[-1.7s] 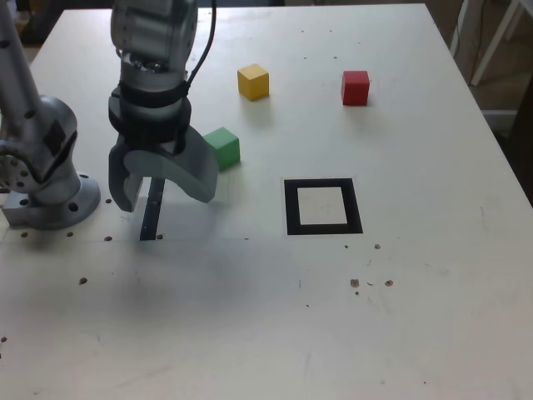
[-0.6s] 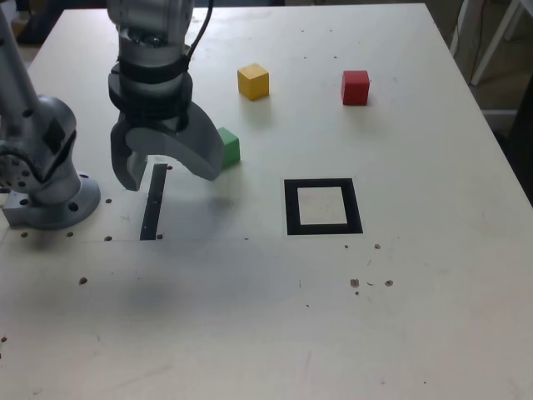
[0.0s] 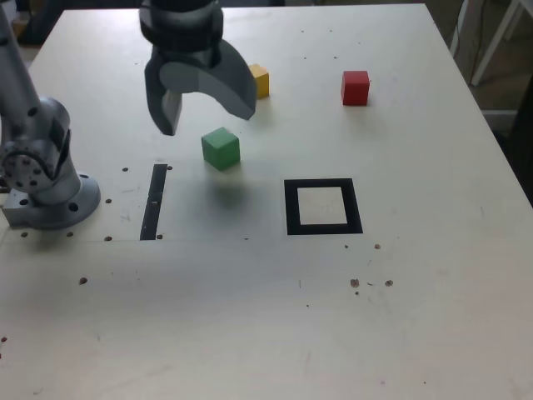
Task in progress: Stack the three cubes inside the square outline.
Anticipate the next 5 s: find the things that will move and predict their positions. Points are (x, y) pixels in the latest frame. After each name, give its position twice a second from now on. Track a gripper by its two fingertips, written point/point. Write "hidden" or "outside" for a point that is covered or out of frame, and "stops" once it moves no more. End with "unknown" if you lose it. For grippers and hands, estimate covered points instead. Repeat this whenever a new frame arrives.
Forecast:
red cube: (356, 88) (356, 88) (356, 88) (356, 88) (356, 88) (356, 88) (356, 88) (356, 90) (344, 84) (330, 109) (321, 137)
gripper: (250, 135)/(176, 124) (315, 103)/(245, 95) (348, 88)/(283, 81) (370, 85)/(310, 77) (386, 92)/(329, 84) (385, 105)/(338, 96) (360, 103)/(343, 100) (363, 104)/(345, 101) (349, 100)/(329, 96) (343, 130)/(321, 127) (330, 165)/(307, 162)

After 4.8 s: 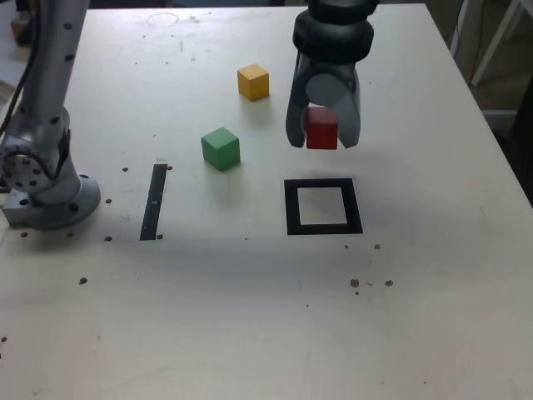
red cube: (321, 128) (320, 149) (318, 169) (318, 185) (321, 191) (323, 195) stops
gripper: (333, 146)/(310, 142) (325, 178)/(302, 175) (326, 192)/(303, 189) (329, 201)/(306, 199) (351, 208)/(305, 203) (373, 214)/(302, 204) (352, 169)/(282, 162) (311, 113)/(246, 105) (282, 73)/(222, 75) (265, 79)/(213, 81) (277, 86)/(230, 87)

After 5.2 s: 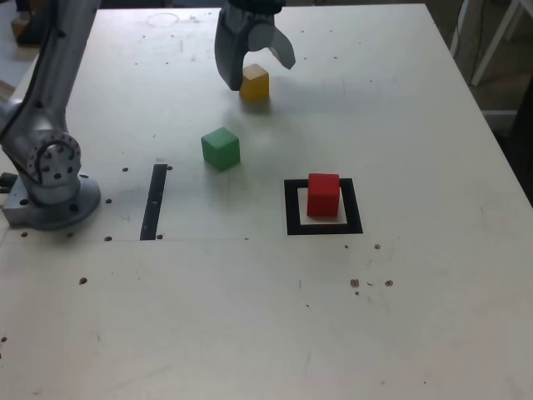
yellow cube: (253, 82) (252, 83) (252, 84) (258, 78) (275, 89) (300, 117) (316, 144) (321, 158) (326, 170) (331, 173) (331, 173)
gripper: (279, 86)/(235, 86) (255, 95)/(238, 94) (257, 96)/(240, 95) (264, 93)/(247, 91) (279, 100)/(258, 95) (310, 132)/(286, 126) (321, 162)/(298, 155) (328, 178)/(305, 170) (349, 193)/(308, 178) (373, 198)/(303, 173) (354, 157)/(279, 136)

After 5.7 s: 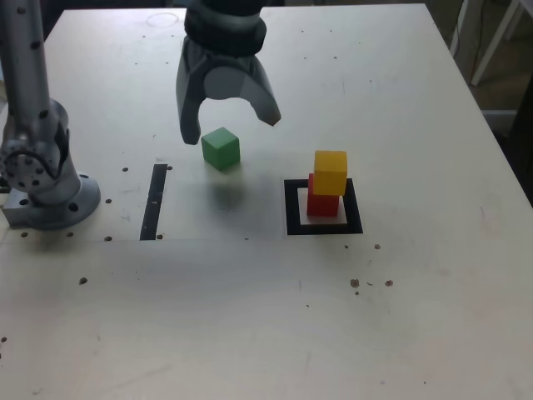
green cube: (221, 149) (221, 149) (221, 149) (227, 148) (224, 149) (229, 145) (261, 125) (300, 125) (312, 132) (324, 139) (336, 147)
gripper: (265, 141)/(195, 132) (245, 151)/(183, 153) (255, 151)/(198, 155) (228, 157)/(208, 158) (225, 158)/(206, 158) (235, 152)/(214, 151) (269, 132)/(246, 129) (310, 133)/(286, 127) (333, 141)/(308, 136) (374, 152)/(313, 138) (388, 154)/(311, 136)

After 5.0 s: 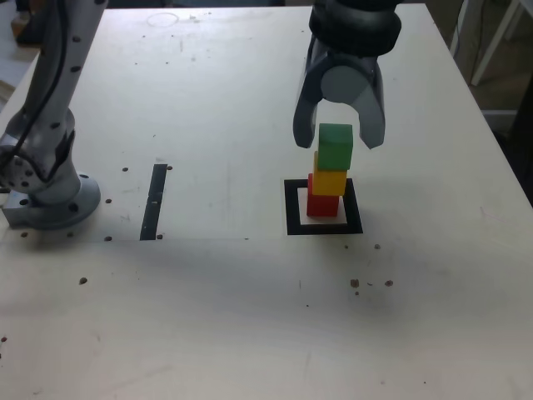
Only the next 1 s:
gripper: (388, 154)/(311, 136) (356, 120)/(275, 105) (261, 115)/(182, 102)

